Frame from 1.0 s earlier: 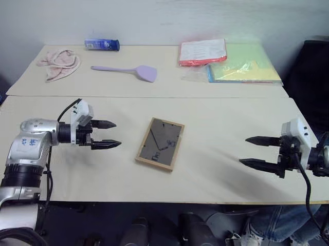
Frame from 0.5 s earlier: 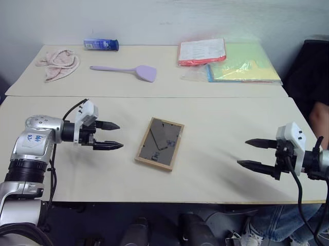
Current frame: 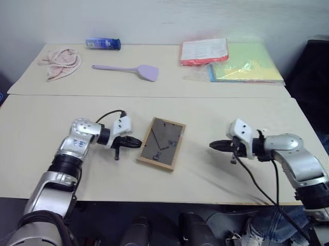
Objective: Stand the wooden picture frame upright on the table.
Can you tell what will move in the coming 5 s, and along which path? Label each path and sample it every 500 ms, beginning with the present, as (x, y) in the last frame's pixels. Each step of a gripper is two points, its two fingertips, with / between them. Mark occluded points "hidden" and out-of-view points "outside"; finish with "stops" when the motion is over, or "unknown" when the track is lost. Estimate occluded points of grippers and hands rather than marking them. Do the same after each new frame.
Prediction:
wooden picture frame: (161, 143) (172, 146) (173, 146) (172, 143) (170, 138) (171, 131) (175, 128) (170, 122) (172, 122) (171, 123) (170, 125)
left gripper: (142, 142)/(141, 146) (152, 151)/(152, 153) (156, 155)/(162, 152) (171, 153)/(175, 150) (166, 151)/(169, 149) (166, 146)/(168, 144) (168, 143)/(170, 141) (162, 138)/(164, 136) (159, 135)/(162, 137) (145, 127)/(150, 138) (132, 118)/(139, 140)
right gripper: (210, 144)/(209, 146) (198, 149)/(197, 150) (191, 149)/(191, 150) (189, 151)/(189, 152) (189, 136)/(187, 143) (186, 114)/(182, 133) (182, 122)/(180, 149) (198, 109)/(196, 130) (178, 111)/(179, 121) (176, 124)/(176, 131) (174, 137)/(172, 140)

